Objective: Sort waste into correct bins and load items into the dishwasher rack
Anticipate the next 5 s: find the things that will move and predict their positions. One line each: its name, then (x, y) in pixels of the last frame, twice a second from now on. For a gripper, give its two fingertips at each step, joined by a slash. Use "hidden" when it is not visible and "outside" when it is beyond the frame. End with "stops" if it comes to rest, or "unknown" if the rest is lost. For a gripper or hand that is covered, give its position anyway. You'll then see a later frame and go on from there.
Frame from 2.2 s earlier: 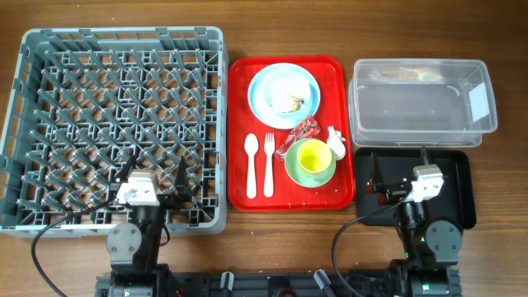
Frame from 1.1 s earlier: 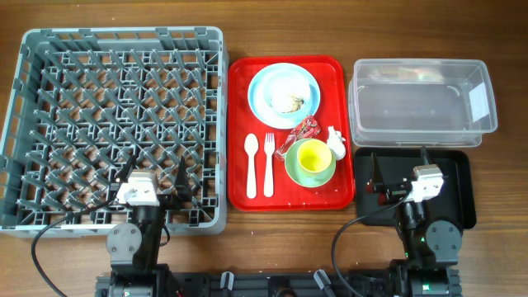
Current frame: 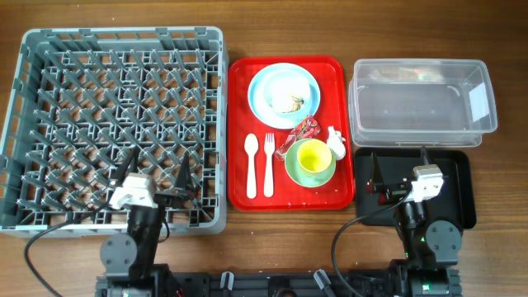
robot's left gripper: (137, 147)/(184, 153) (109, 81)/(166, 86) (198, 121)/(198, 121) (247, 160)/(253, 159) (250, 159)/(256, 158) (252, 162)/(258, 161) (249, 164)/(255, 163) (254, 158)/(254, 158) (194, 108)/(194, 108) (200, 126)/(215, 126) (196, 109)/(203, 108)

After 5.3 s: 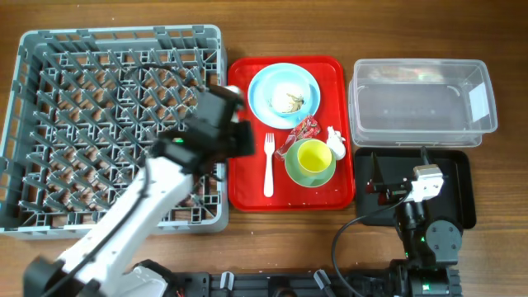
white plastic fork: (269, 164) (270, 163) (270, 162) (271, 162) hidden hidden hidden (204, 132) stops
robot's left gripper: (247, 138)/(254, 137) (263, 170)/(272, 169) (264, 168)/(273, 168) (264, 164)/(265, 164) (214, 124)/(215, 124) (203, 132)/(206, 132) (207, 123)/(226, 122) (289, 157)/(298, 158) (309, 158)/(315, 159) (206, 115)/(228, 108) (177, 129)/(215, 113)

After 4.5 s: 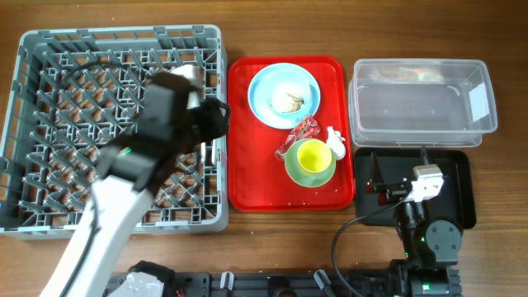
small light blue bowl: (287, 94) (287, 94) (287, 94) (287, 94) (287, 94) (288, 95) (290, 99) hidden (393, 139) (427, 163) (421, 165)
rice and food scraps: (288, 99) (288, 99) hidden hidden (288, 99) hidden (291, 105) hidden (397, 145) (429, 176) (417, 195)
robot's left gripper: (206, 115)/(228, 108) (177, 129)/(215, 113) stops
robot's right gripper: (374, 154)/(420, 149) (375, 151)/(422, 145) (380, 115)/(430, 103) (284, 93)/(304, 87) (262, 101)/(277, 95) (265, 104)/(271, 101) (271, 108)/(272, 108) (296, 90)/(297, 90) (385, 128)/(385, 128) (410, 155)/(410, 155) (423, 160)/(423, 160)

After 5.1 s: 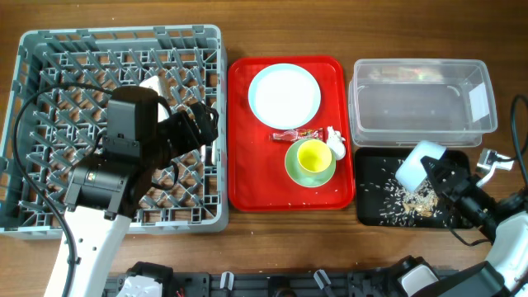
small light blue bowl: (420, 166) (424, 155) (420, 155) (420, 149) (401, 134) (296, 90) (274, 93) stops
green bowl: (310, 163) (310, 163) (310, 163) (310, 163) (310, 163) (310, 163) (310, 163) (310, 163) (310, 163) (274, 172) (265, 175)
yellow cup: (314, 157) (314, 157) (314, 157) (314, 157) (314, 157) (314, 157) (314, 157) (314, 157) (314, 157) (277, 167) (269, 169)
robot's right gripper: (424, 159)/(424, 159) (434, 148)/(434, 148) (432, 150)/(432, 150) (431, 148)/(431, 148) (416, 111)/(416, 111) (268, 88)/(268, 88) (267, 96)/(286, 91) (348, 131)/(349, 131) (336, 152)/(336, 152) (300, 166)/(301, 166) (293, 148)/(310, 141)

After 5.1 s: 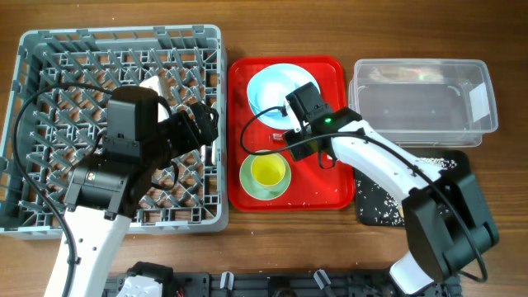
red wrapper: (297, 135) (298, 137) (299, 140) hidden (415, 110) (414, 110) (414, 109) (413, 108) (413, 108) (413, 108) (431, 110)
crumpled white napkin: hidden hidden (333, 153) (333, 153) (333, 153) (333, 153) (333, 153) (333, 153) (330, 144) (325, 133) (389, 118)
robot's right gripper: (291, 145)/(308, 136) (292, 142)/(306, 131) (302, 162)/(302, 162) (347, 98)/(347, 98) (419, 90)/(419, 91) (396, 84)/(423, 86) (325, 156)/(344, 145) (327, 157)/(344, 145) (323, 165)/(339, 154) (324, 120)/(326, 120) (388, 83)/(417, 84)

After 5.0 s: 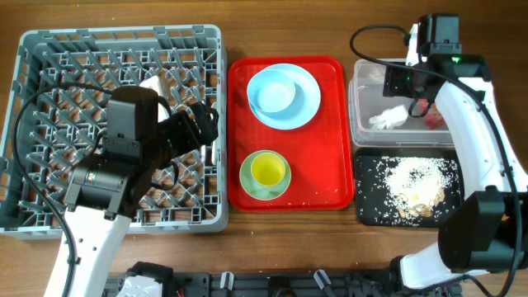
red wrapper: (431, 110) (455, 107) stops
yellow cup: (268, 169) (268, 169) (268, 169) (268, 169) hidden (269, 167) (266, 144) (223, 83) (195, 46) (195, 53) (196, 59)
robot's left gripper: (177, 129)/(215, 113) (177, 129)/(215, 113) (177, 129)/(215, 112) (237, 138)/(250, 136) (301, 168)/(306, 169) (283, 176)/(288, 178) (278, 178)/(278, 178) (229, 59)/(229, 59) (174, 40)/(174, 40) (183, 48)/(183, 48) (189, 52)/(189, 52)
robot's right gripper: (388, 83)/(417, 84) (458, 133)/outside (463, 225)/outside (433, 251)/(497, 253) stops

